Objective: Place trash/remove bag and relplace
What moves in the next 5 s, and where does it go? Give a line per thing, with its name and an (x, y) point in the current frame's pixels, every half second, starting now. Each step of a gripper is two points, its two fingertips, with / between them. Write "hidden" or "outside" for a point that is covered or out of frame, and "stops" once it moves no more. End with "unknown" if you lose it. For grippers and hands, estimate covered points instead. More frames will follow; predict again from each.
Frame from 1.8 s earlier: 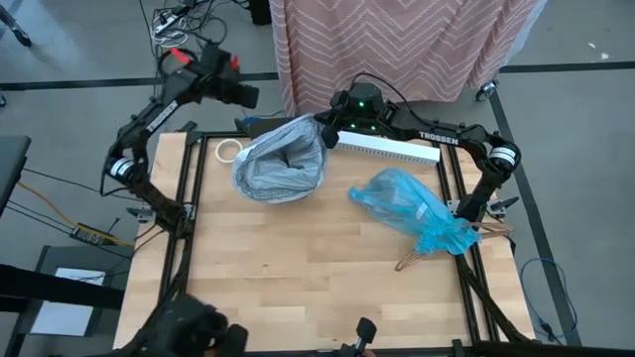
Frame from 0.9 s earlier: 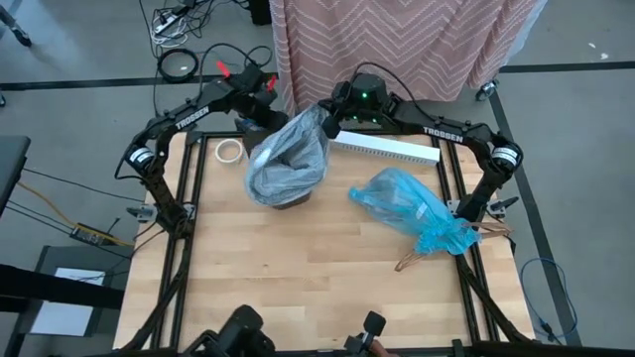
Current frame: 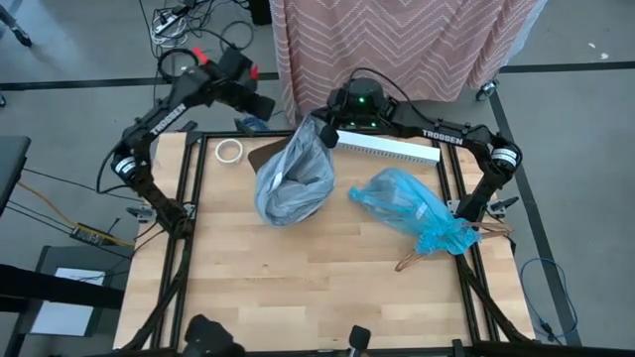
grey-blue trash bag: (296, 176) (293, 180) (301, 179) (310, 182) (309, 184) (307, 185) (304, 185) (301, 185) (302, 188) (304, 191) (306, 194)
small dark trash bin: (287, 179) (287, 180) (293, 179) (302, 181) (302, 183) (301, 184) (300, 185) (300, 185) (300, 188) (302, 190) (303, 193)
robot's left gripper: (262, 108)/(263, 108) (249, 130)/(249, 130) (255, 154)/(256, 154) (273, 145)/(274, 146) (270, 146)/(271, 147) (271, 144)/(272, 144) (273, 142)/(273, 143) (272, 139)/(273, 139) (272, 133)/(272, 133) (274, 101)/(274, 101) (274, 90)/(275, 91)
robot's right gripper: (313, 113)/(313, 113) (300, 124)/(300, 124) (298, 118)/(298, 118) (300, 122)/(300, 122) (306, 132)/(306, 132) (309, 141)/(309, 141) (311, 145)/(311, 145) (315, 150)/(315, 150) (315, 151)/(315, 151) (315, 149)/(317, 144) (314, 149)/(316, 140)

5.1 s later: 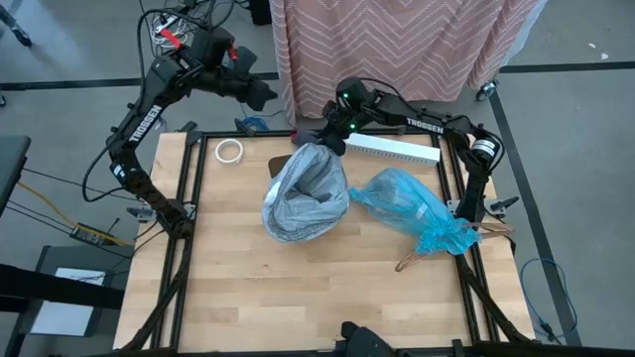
robot's left gripper: (276, 95)/(277, 96) (270, 133)/(271, 134) (279, 145)/(284, 148) (281, 148)/(286, 151) (282, 164)/(287, 167) (289, 163)/(294, 166) (289, 175)/(293, 178) (295, 165)/(295, 165) (288, 158)/(288, 158) (289, 158)/(289, 158) (279, 156)/(279, 156)
robot's right gripper: (315, 147)/(317, 139) (316, 141)/(319, 132) (313, 141)/(315, 131) (317, 136)/(319, 125) (317, 135)/(319, 125) (317, 135)/(319, 125) (317, 135)/(319, 125) (317, 135)/(319, 126) (322, 128)/(323, 120) (311, 160)/(311, 160) (315, 168)/(315, 168)

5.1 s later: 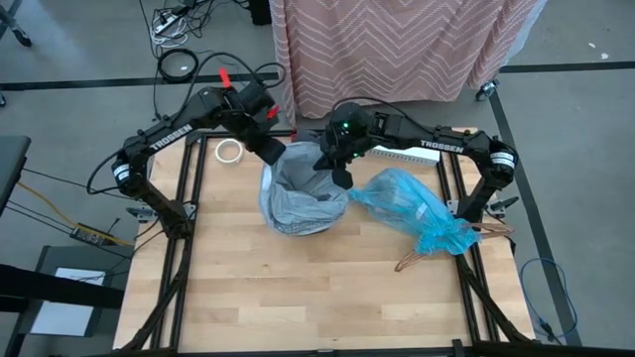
grey-blue trash bag: (303, 188) (298, 186) (298, 187) (302, 190) (308, 193) (308, 193) (309, 193) (309, 196) (312, 198) stops
small dark trash bin: (302, 191) (299, 190) (299, 191) (302, 193) (308, 195) (308, 196) (309, 197) (309, 198) (312, 199) stops
robot's left gripper: (274, 156)/(275, 156) (266, 143)/(266, 143) (270, 152)/(270, 152) (279, 160)/(279, 161) (291, 161)/(291, 161) (288, 157)/(292, 163) (281, 136)/(288, 142) (281, 152)/(288, 158) (291, 164)/(297, 167) (295, 154)/(300, 155) (293, 163)/(294, 161)
robot's right gripper: (315, 169)/(315, 169) (315, 168)/(315, 168) (315, 167)/(315, 167) (322, 151)/(322, 151) (334, 147)/(334, 147) (334, 147)/(334, 147) (337, 150)/(337, 150) (338, 151)/(338, 151) (338, 150)/(338, 150) (338, 151)/(338, 151) (342, 155)/(342, 155)

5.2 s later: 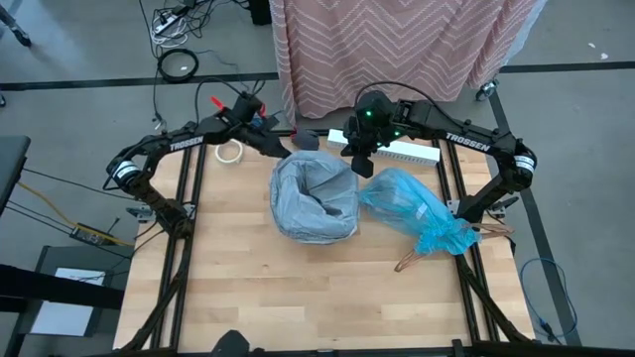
robot's left gripper: (292, 157)/(295, 157) (283, 161)/(285, 161) (271, 156)/(273, 154) (238, 146)/(238, 146) (244, 155)/(244, 155) (265, 177)/(265, 177) (282, 197)/(282, 197) (291, 201)/(291, 201) (297, 209)/(297, 209) stops
robot's right gripper: (342, 155)/(342, 155) (344, 155)/(344, 155) (346, 157)/(346, 157) (361, 157)/(361, 157) (372, 168)/(372, 168) (366, 179)/(366, 179) (367, 182)/(367, 182) (357, 190)/(357, 190) (352, 202)/(352, 202) (350, 198)/(350, 198) (352, 190)/(352, 190)

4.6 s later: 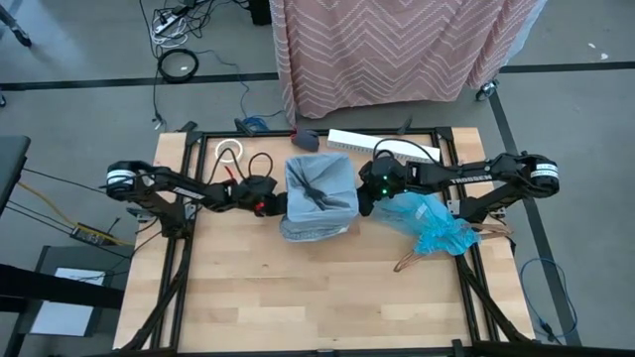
grey-blue trash bag: (319, 196) (323, 194) (331, 196) stops
small dark trash bin: (319, 197) (323, 196) (331, 198) stops
robot's left gripper: (295, 209)/(295, 209) (303, 206)/(303, 206) (304, 210)/(305, 210) (303, 204)/(303, 204) (291, 198)/(291, 198) (287, 174)/(287, 174) (265, 144)/(265, 145) (244, 170)/(243, 170) (233, 187)/(233, 187) (233, 184)/(232, 184) (234, 182)/(234, 182)
robot's right gripper: (351, 195)/(351, 195) (352, 189)/(352, 189) (359, 180)/(359, 180) (365, 189)/(365, 189) (372, 190)/(373, 188) (375, 174)/(377, 168) (426, 159)/(428, 155) (406, 183)/(405, 181) (397, 193)/(397, 193) stops

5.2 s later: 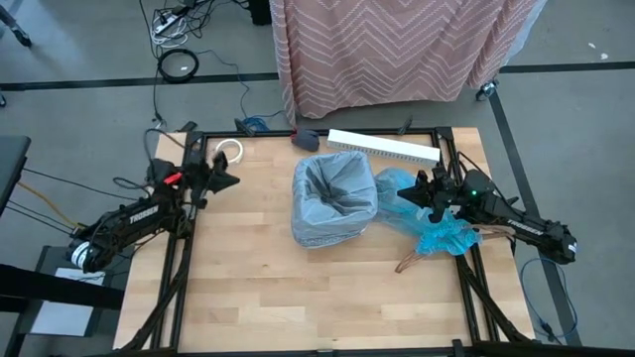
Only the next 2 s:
robot's left gripper: (240, 180)/(239, 180) (237, 167)/(236, 167) (215, 190)/(215, 191) (212, 199)/(212, 200) (212, 199)/(212, 200)

